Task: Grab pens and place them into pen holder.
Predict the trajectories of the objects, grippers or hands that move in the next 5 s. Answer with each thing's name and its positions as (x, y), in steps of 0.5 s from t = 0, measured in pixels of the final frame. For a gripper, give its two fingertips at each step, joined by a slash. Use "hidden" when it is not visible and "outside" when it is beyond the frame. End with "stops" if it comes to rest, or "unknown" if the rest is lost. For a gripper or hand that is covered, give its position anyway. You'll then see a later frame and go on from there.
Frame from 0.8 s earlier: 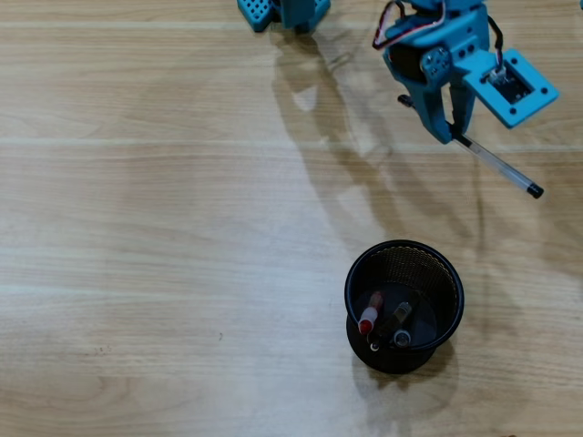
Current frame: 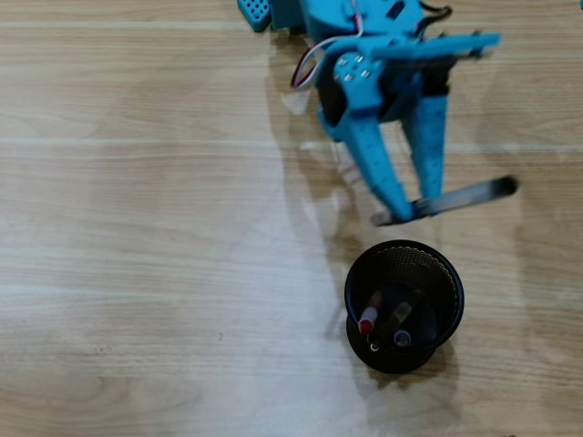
clear pen with black cap: (445, 202) (409, 281) (424, 333) (408, 331) (390, 315) stops
blue gripper: (406, 218)/(431, 208) (381, 281)/(405, 271) (401, 332)/(423, 325) (392, 335)/(424, 326) (400, 314)/(435, 303) (371, 218)/(383, 218) (310, 134)/(318, 137) (299, 124)/(305, 125) (288, 114)/(292, 112) (280, 106)/(281, 103) (280, 106)/(281, 104)

